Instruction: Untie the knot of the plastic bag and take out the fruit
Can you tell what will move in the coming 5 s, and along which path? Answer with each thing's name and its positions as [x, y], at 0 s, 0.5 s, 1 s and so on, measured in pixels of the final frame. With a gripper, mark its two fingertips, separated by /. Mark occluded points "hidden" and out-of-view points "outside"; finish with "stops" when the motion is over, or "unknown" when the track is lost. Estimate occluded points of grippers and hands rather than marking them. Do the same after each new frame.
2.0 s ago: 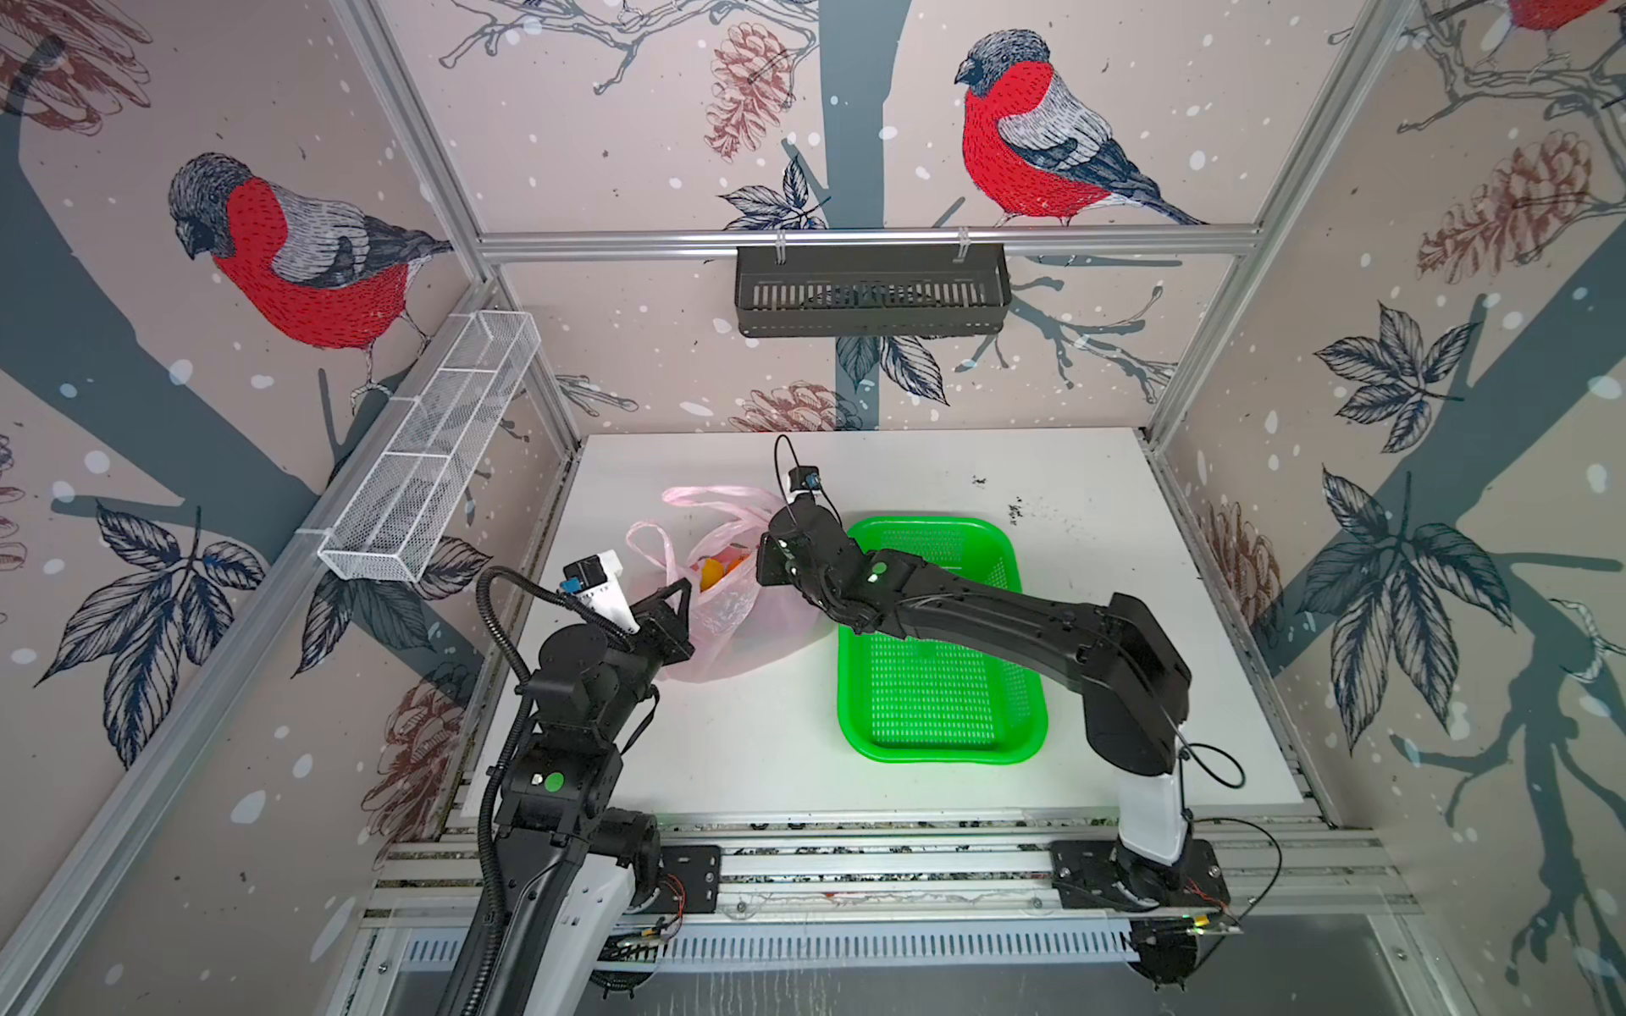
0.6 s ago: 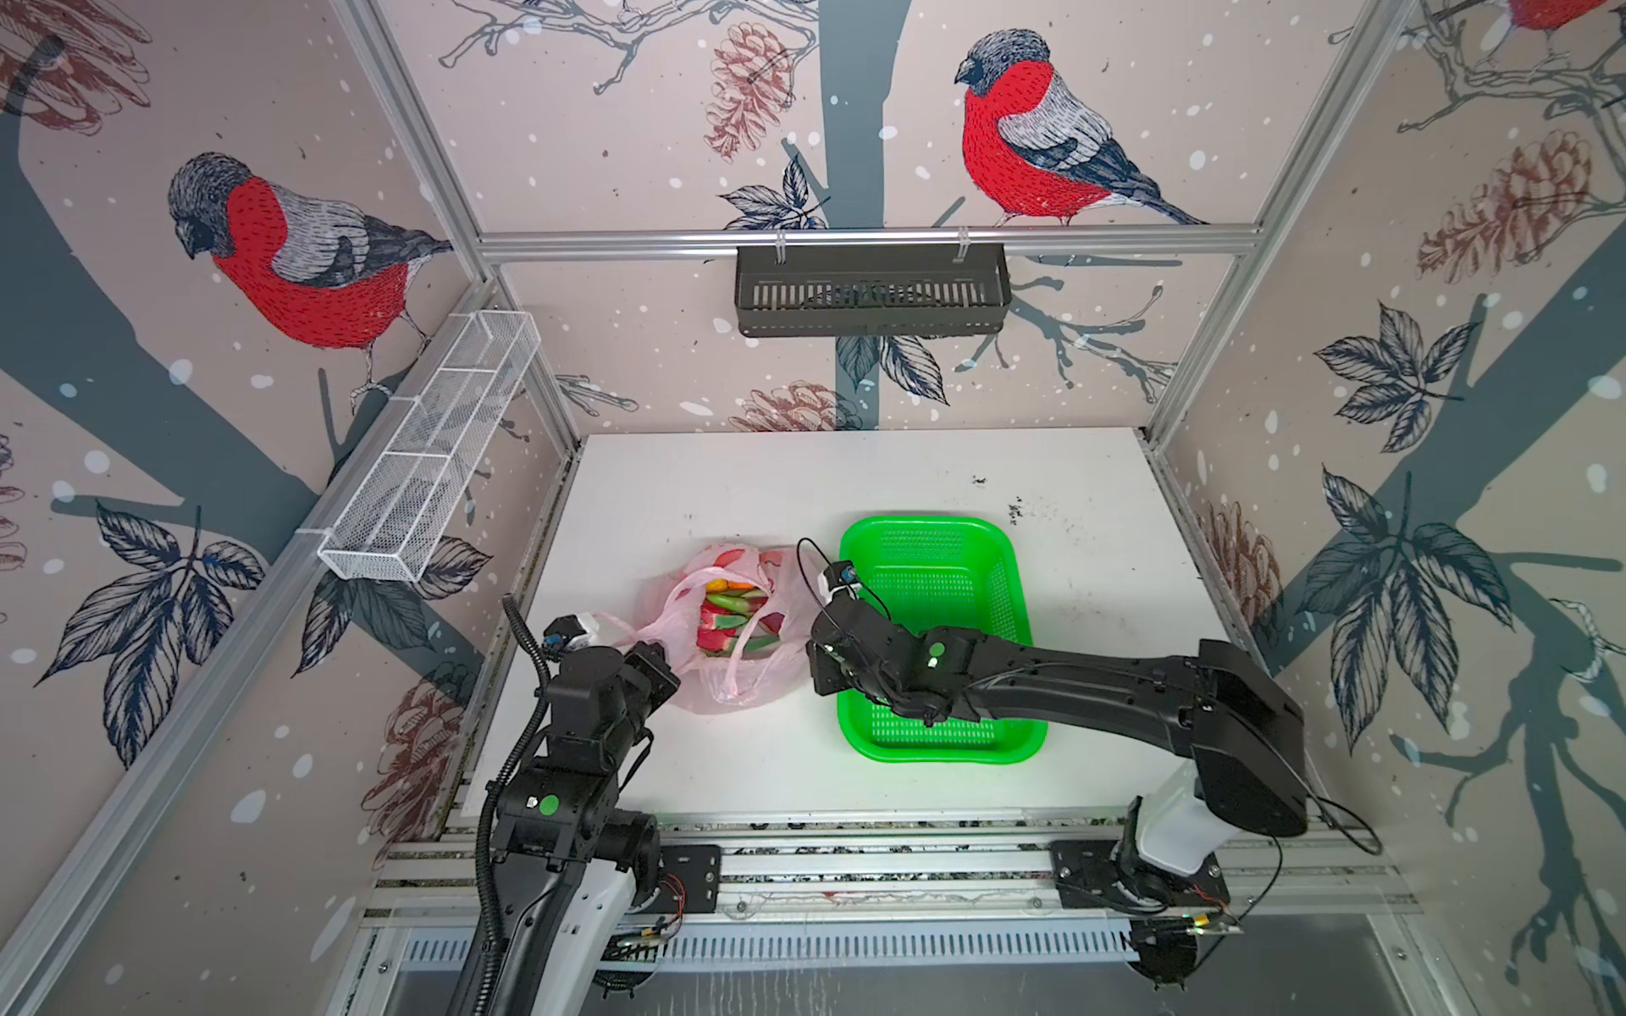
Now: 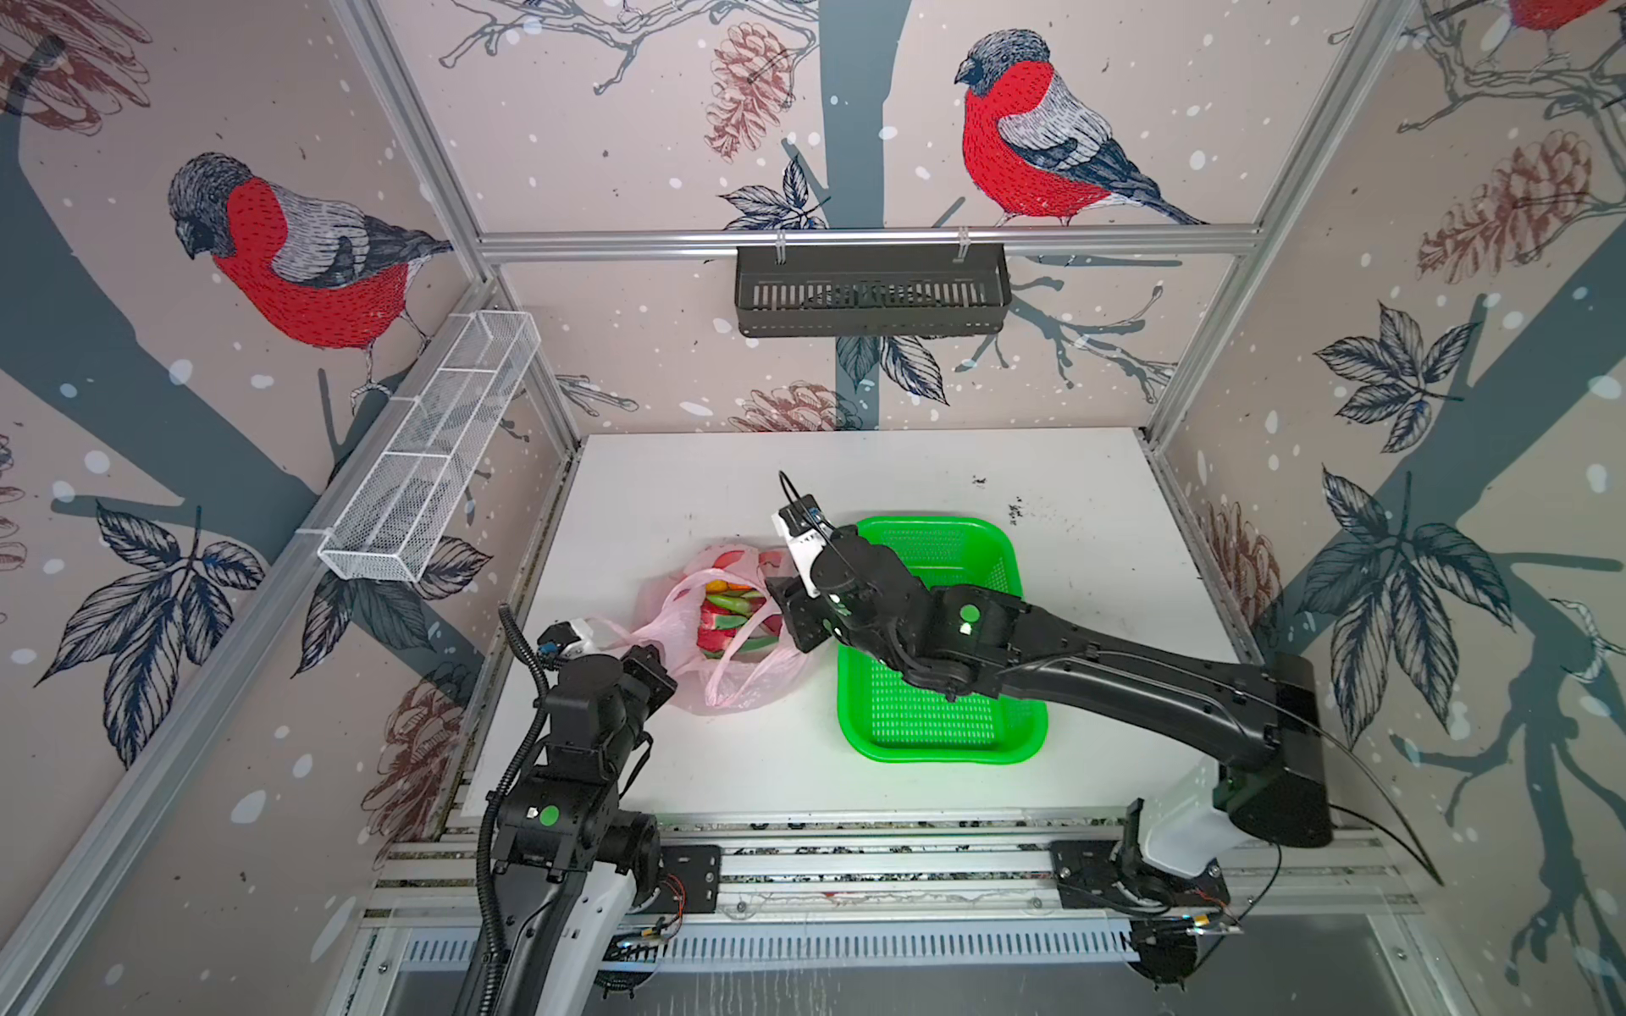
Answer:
robot's left gripper: [653, 650]/[654, 649] [651, 653]/[652, 652] [648, 654]/[650, 652] [662, 645]/[663, 644] [676, 627]/[677, 626] [676, 611]/[678, 610] stops
robot's right gripper: [767, 583]/[794, 566] [673, 601]/[687, 586] [737, 618]/[749, 605] [790, 608]/[803, 594] [778, 612]/[796, 589] [760, 624]/[780, 593] [762, 616]/[788, 580] [768, 618]/[797, 579] [770, 626]/[802, 577] [765, 628]/[795, 578] [770, 618]/[787, 587]

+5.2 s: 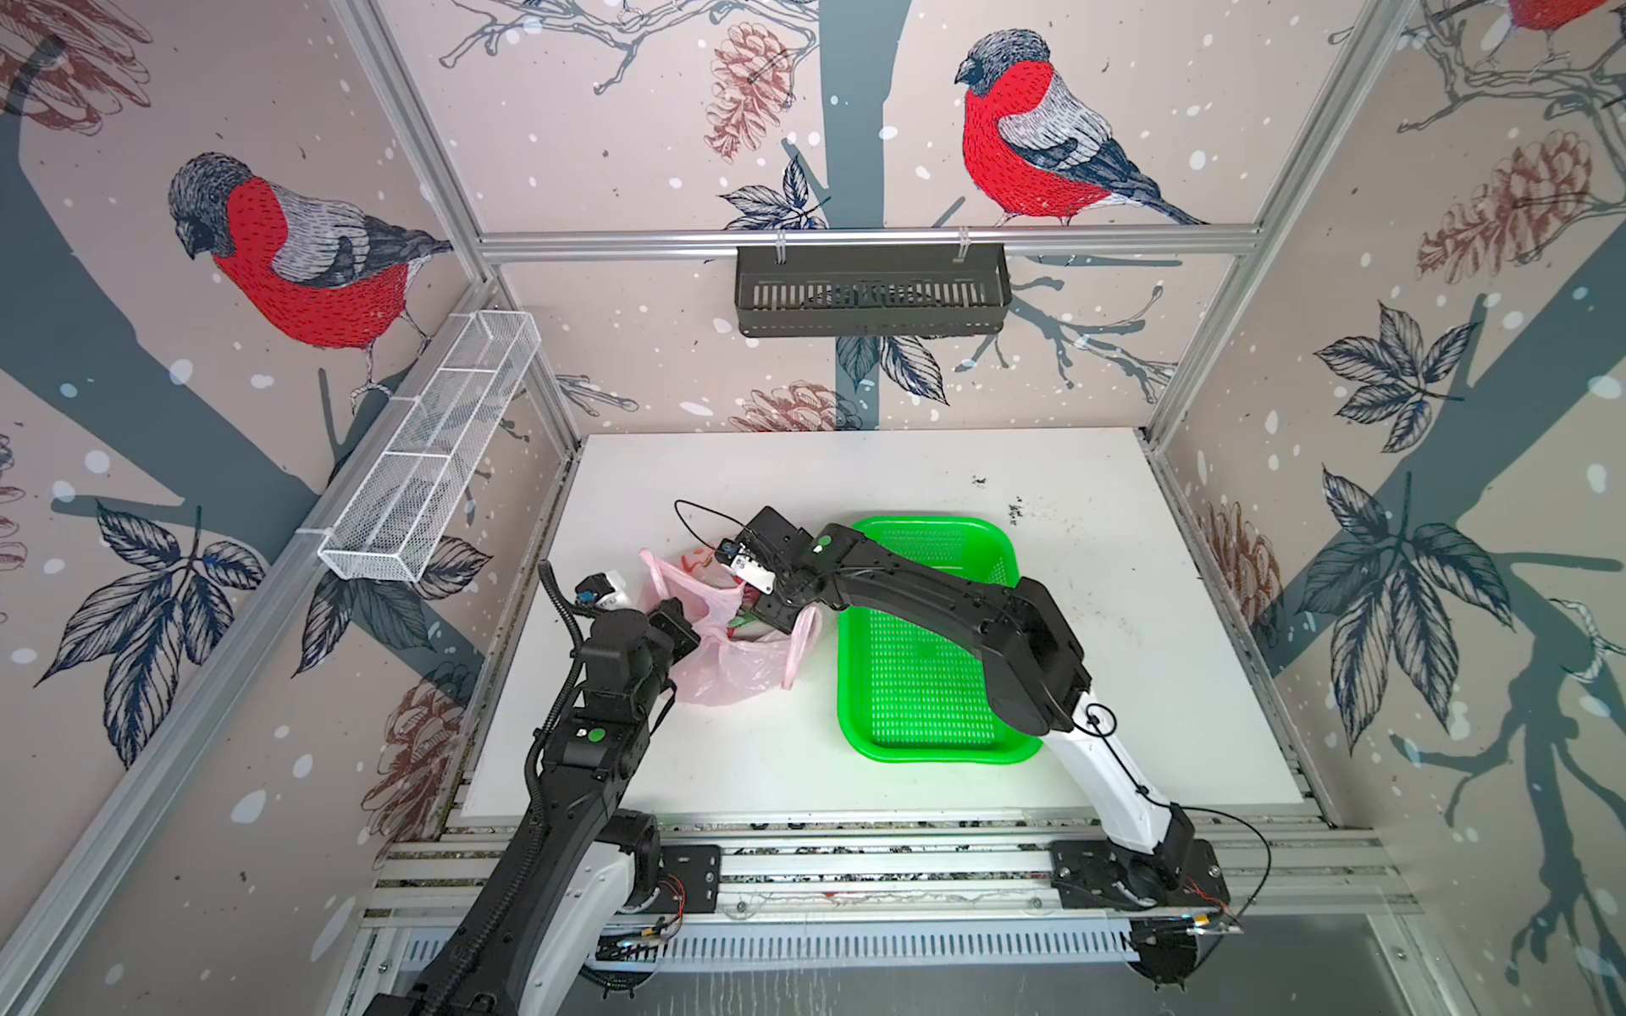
red dragon fruit with green leaves: [755, 612] [749, 615] [748, 607] [743, 606] [735, 604] [722, 594] [709, 584] [714, 579] [730, 565] [740, 556] [745, 551]
robot's left gripper: [676, 602]/[677, 601] [656, 581]/[657, 580] [631, 578]/[633, 577] [626, 575]/[628, 574] [623, 569]/[625, 568] [634, 588]/[635, 587] [645, 595]/[647, 594] [628, 592]/[646, 577] [618, 612]/[664, 578] [611, 600]/[665, 571] [652, 583]/[703, 569]
robot's right gripper: [767, 617]/[786, 583] [768, 640]/[788, 599] [774, 633]/[796, 592] [769, 635]/[789, 592] [766, 632]/[786, 588] [739, 622]/[760, 578] [710, 621]/[732, 579] [713, 617]/[735, 578] [726, 604]/[746, 569] [736, 600]/[753, 570] [740, 593]/[756, 565]

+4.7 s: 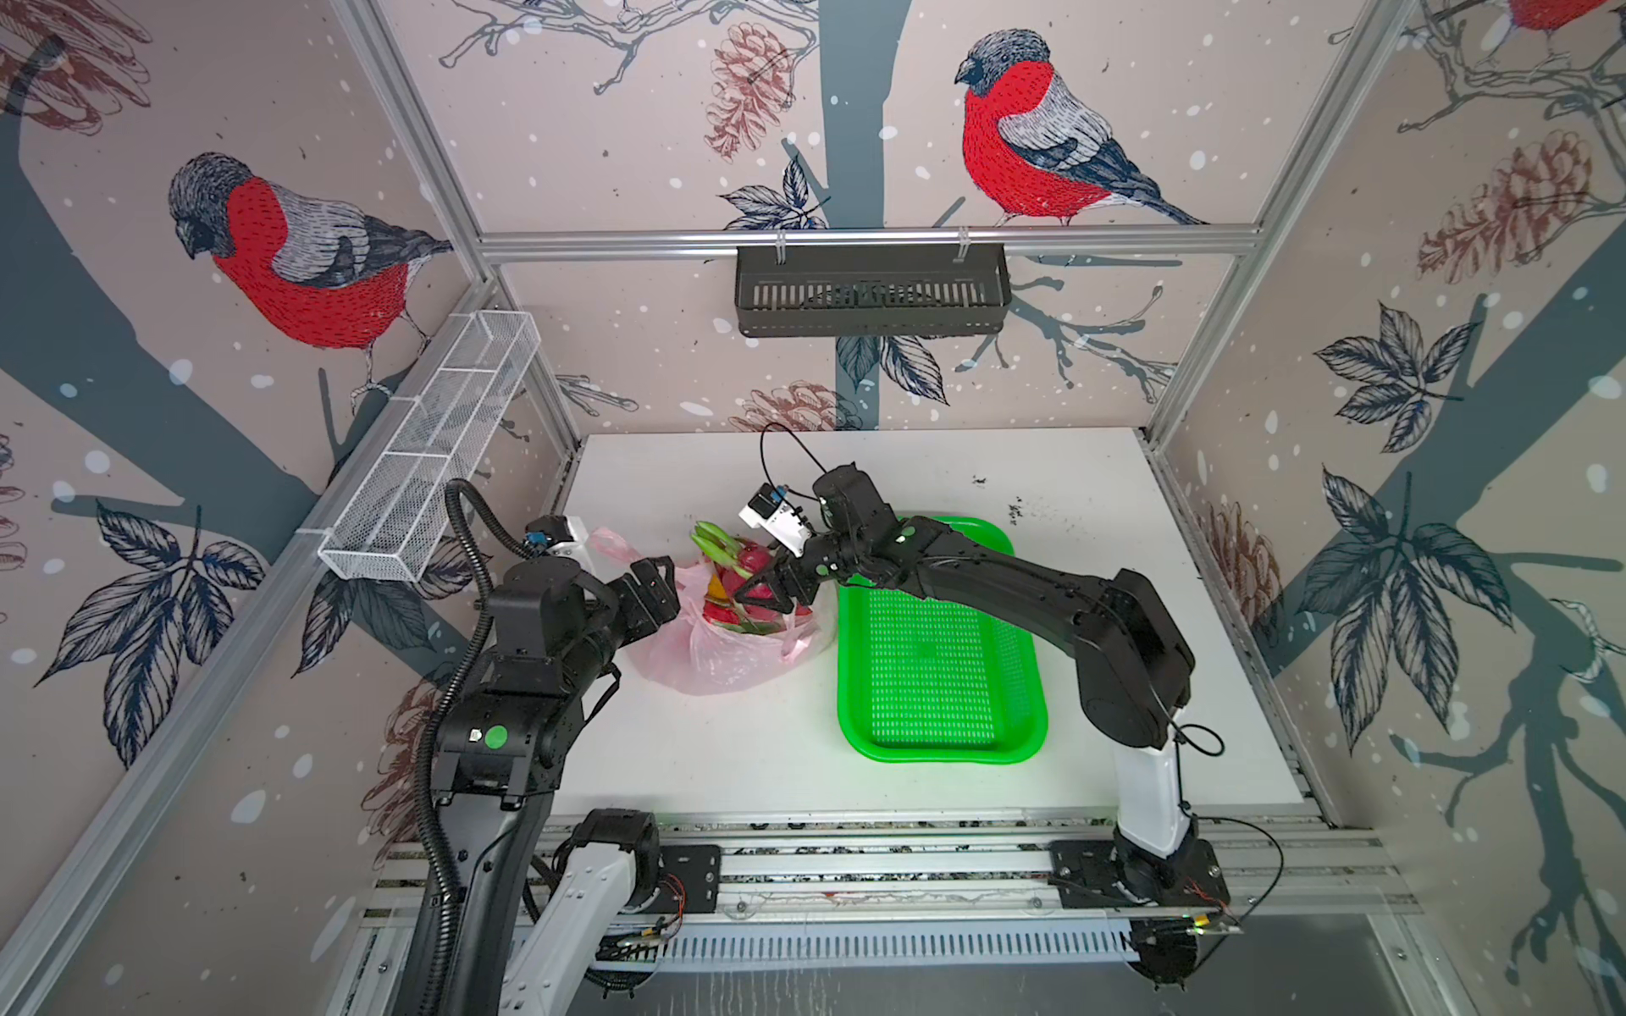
robot's left gripper: [613, 587]/[670, 562] [675, 573]/[722, 565] [708, 566]/[750, 563] [715, 552]/[751, 549] [729, 544]/[748, 542] [738, 542]/[741, 541] [735, 539]/[739, 539] [730, 539]/[734, 539] [730, 537]/[733, 537] [728, 524]/[732, 524] [727, 520]/[730, 519]
robot's right gripper: [736, 596]/[753, 567] [741, 592]/[757, 565] [739, 589]/[753, 563] [738, 588]/[752, 561] [739, 588]/[754, 561] [740, 585]/[757, 558] [739, 584]/[756, 556] [731, 585]/[752, 550] [728, 601]/[756, 554] [744, 595]/[780, 542] [754, 595]/[790, 539]

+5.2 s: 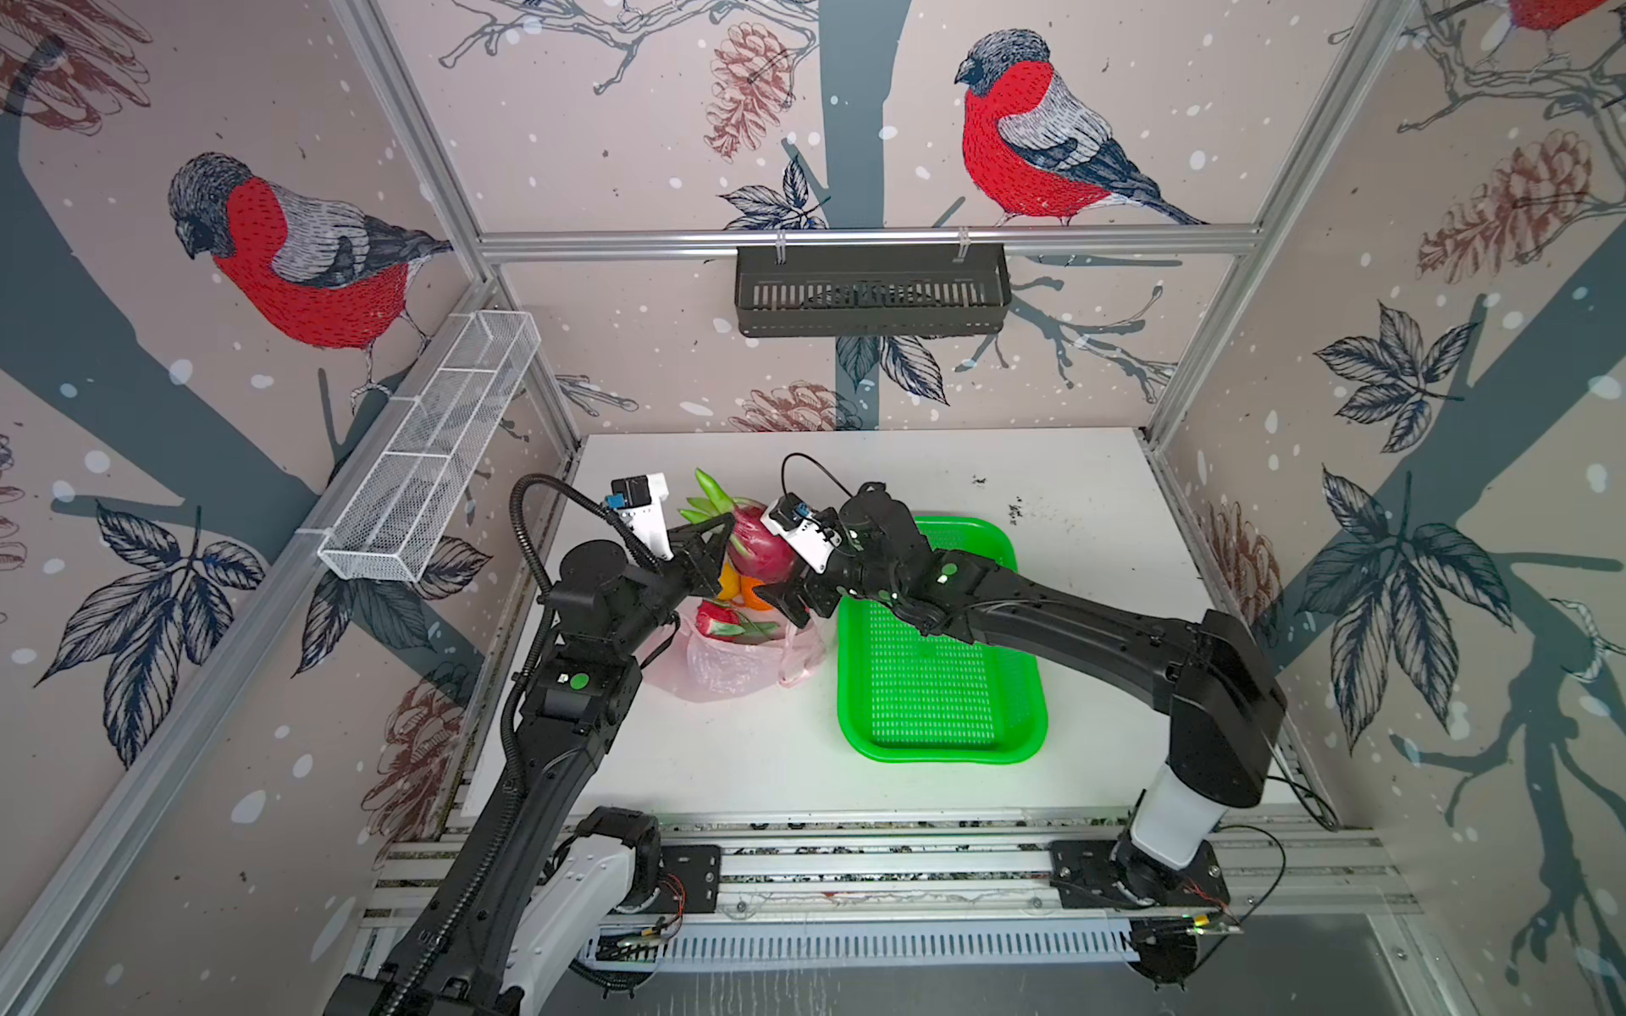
red dragon fruit with green leaves: [749, 536] [746, 530] [746, 526] [761, 514] [779, 498] [850, 512] [884, 547] [884, 565] stops
robot's left gripper: [726, 516]/[729, 516] [723, 513]/[726, 513] [726, 513]/[729, 513] [730, 515]/[733, 515] [715, 510]/[739, 511] [683, 519]/[713, 518] [658, 531]/[691, 528] [650, 540]/[685, 536] stops
robot's right gripper: [755, 592]/[792, 536] [757, 584]/[792, 526] [740, 567]/[775, 511] [741, 551]/[759, 521] [760, 538]/[788, 503] [842, 541]/[883, 525] [872, 570]/[912, 570] [867, 583]/[906, 585] [866, 586]/[905, 589] [859, 586]/[911, 589] [864, 580]/[919, 584]

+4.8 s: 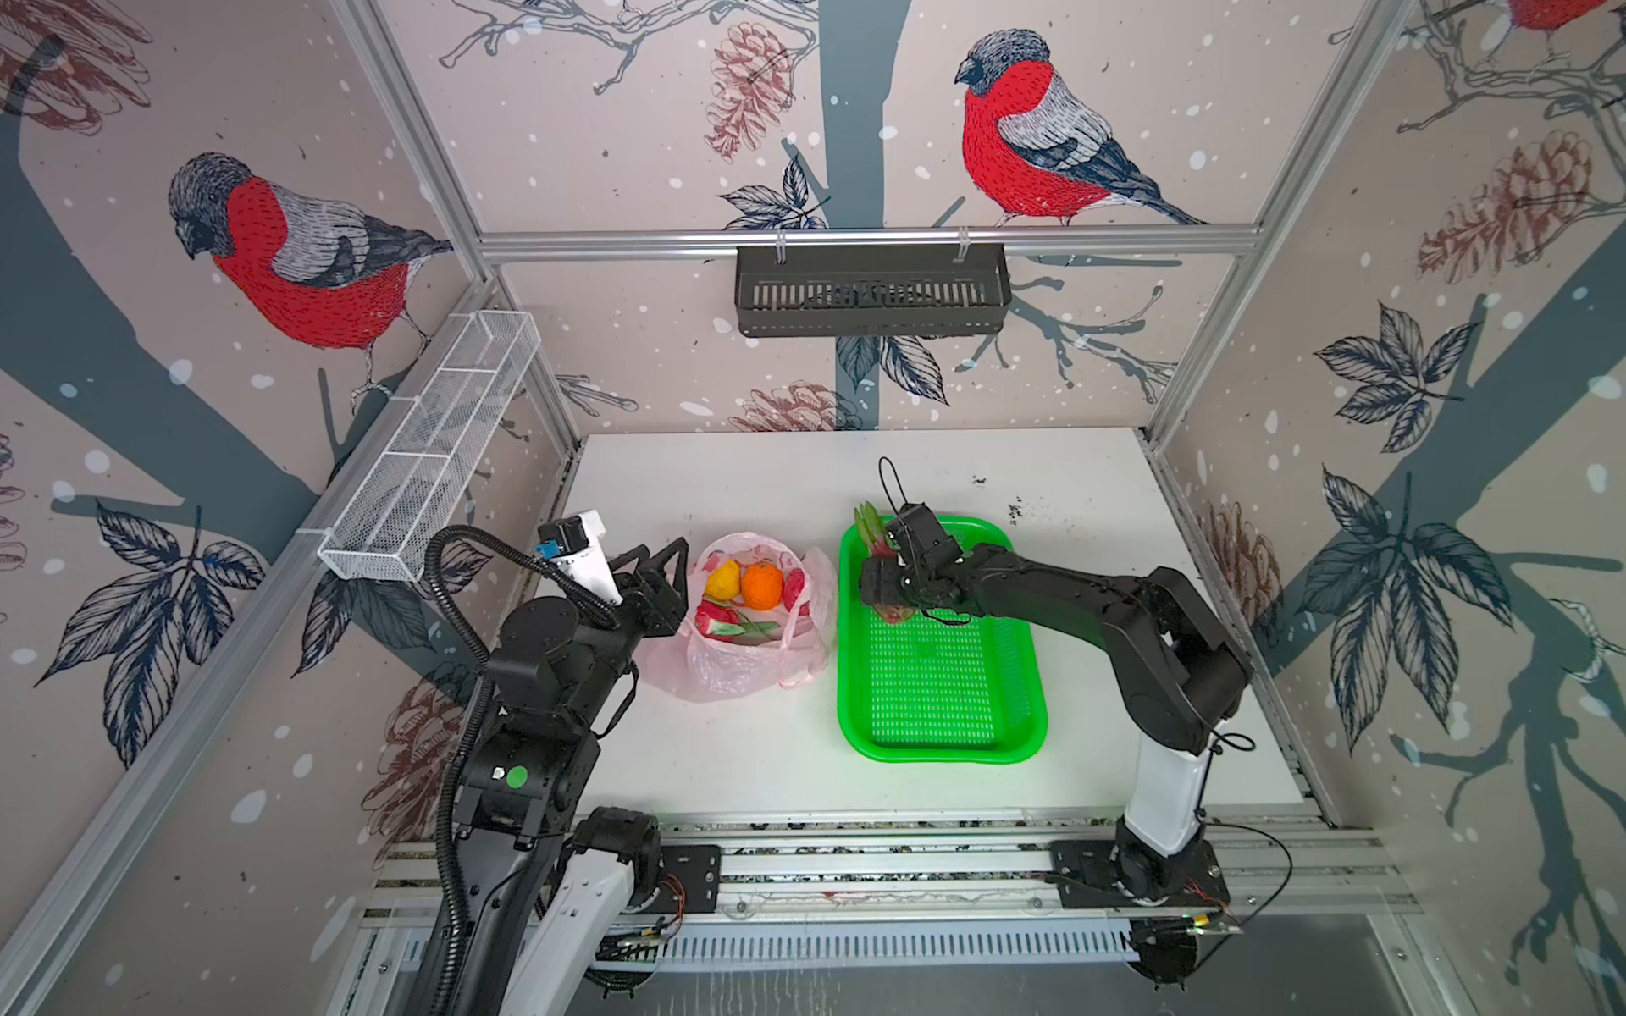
robot's left gripper: [648, 546]/[684, 542] [650, 550]/[685, 545] [648, 563]/[683, 554] [637, 570]/[672, 560] [635, 586]/[671, 576] [627, 587]/[664, 575] [601, 573]/[643, 559] [620, 594]/[660, 581] [663, 581]/[666, 581] [678, 607]/[680, 606] [681, 600]/[683, 600]
robot's right gripper: [861, 584]/[916, 587] [869, 581]/[925, 584] [877, 562]/[937, 565] [831, 515]/[882, 503] [738, 543]/[776, 522] [720, 549]/[756, 532] [721, 571]/[757, 555] [717, 569]/[752, 556] [726, 587]/[761, 574] [735, 599]/[769, 589] [743, 588]/[780, 579]

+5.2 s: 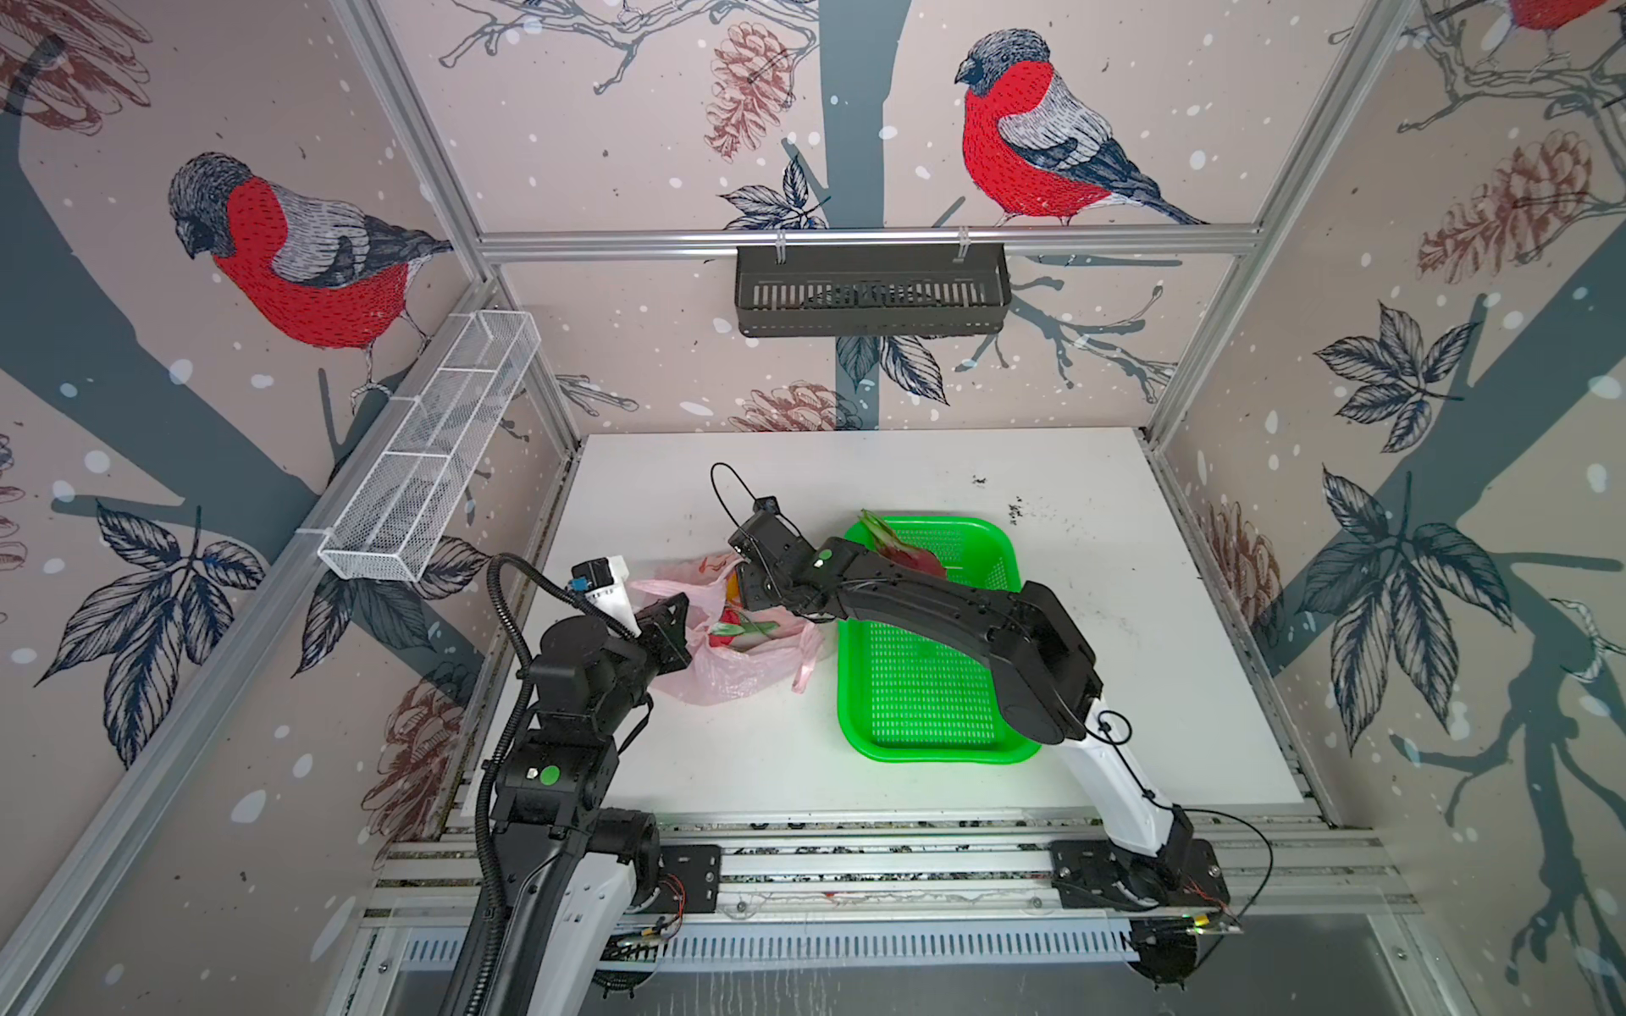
orange: [749, 589] hidden hidden hidden hidden [755, 587] [752, 583] [747, 577] [779, 545] [849, 533] [922, 544]
robot's left gripper: [684, 598]/[685, 597] [692, 597]/[693, 597] [696, 600]/[696, 600] [697, 598]/[698, 597] [700, 596]/[701, 596] [700, 596]/[700, 596] [699, 582]/[700, 582] [697, 568]/[698, 568] stops
robot's right gripper: [742, 583]/[781, 575] [733, 580]/[779, 572] [733, 584]/[779, 576] [738, 583]/[782, 576] [746, 580]/[776, 575] [741, 584]/[772, 578] [735, 584]/[768, 576] [738, 583]/[772, 572] [748, 560]/[783, 550] [840, 520]/[876, 517] [937, 553]/[973, 556]

